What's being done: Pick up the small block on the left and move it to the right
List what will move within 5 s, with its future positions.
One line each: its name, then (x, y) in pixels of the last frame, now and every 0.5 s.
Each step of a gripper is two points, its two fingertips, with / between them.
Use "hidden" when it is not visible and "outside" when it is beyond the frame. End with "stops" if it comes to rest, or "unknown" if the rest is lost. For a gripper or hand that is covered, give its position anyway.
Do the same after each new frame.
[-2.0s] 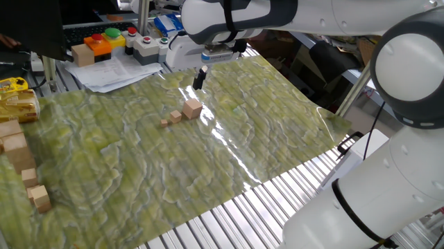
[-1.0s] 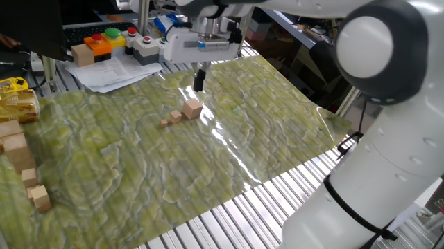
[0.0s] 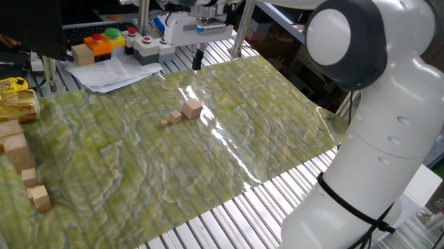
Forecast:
gripper: (197, 69)/(197, 69) (198, 68)/(198, 68) (198, 67)/(198, 67) (198, 68)/(198, 68) (198, 67)/(198, 67) (198, 67)/(198, 67) (198, 67)/(198, 67) (198, 67)/(198, 67) (210, 66)/(186, 69) (213, 65)/(190, 68) (213, 69)/(193, 74)

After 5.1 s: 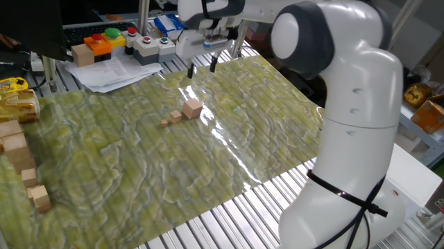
gripper: (210, 72)/(191, 78) (208, 79)/(189, 85) (205, 87)/(187, 93) (204, 91)/(186, 97) (204, 91)/(186, 97) (205, 95)/(187, 101) (206, 95)/(187, 101) (206, 95)/(187, 102) (203, 100)/(185, 106) (200, 103)/(182, 110) (201, 103)/(183, 111)

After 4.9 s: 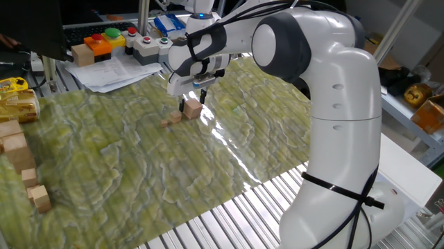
wooden cube: (192, 109) (192, 109) (193, 109) (194, 107) (197, 102) (196, 97) (189, 99) (185, 101) (172, 106) (166, 105) (167, 105)
gripper: (201, 103)/(183, 111) (201, 103)/(183, 111) (201, 103)/(183, 111) (197, 105)/(187, 109) (202, 97)/(192, 100) (201, 93)/(189, 96) (198, 96)/(186, 98) (190, 98)/(178, 100) (178, 103)/(165, 104) (173, 104)/(159, 103) (174, 103)/(160, 103)

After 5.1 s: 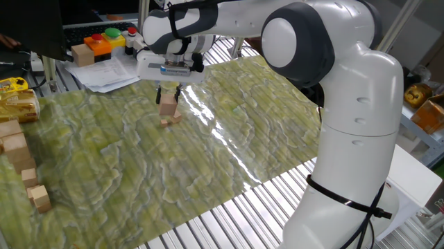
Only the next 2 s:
wooden cube: (167, 104) (168, 105) (165, 107) (154, 112) (149, 118)
gripper: (174, 103)/(160, 103) (174, 104)/(160, 103) (172, 104)/(159, 104) (159, 109)/(145, 110) (155, 116)/(141, 117)

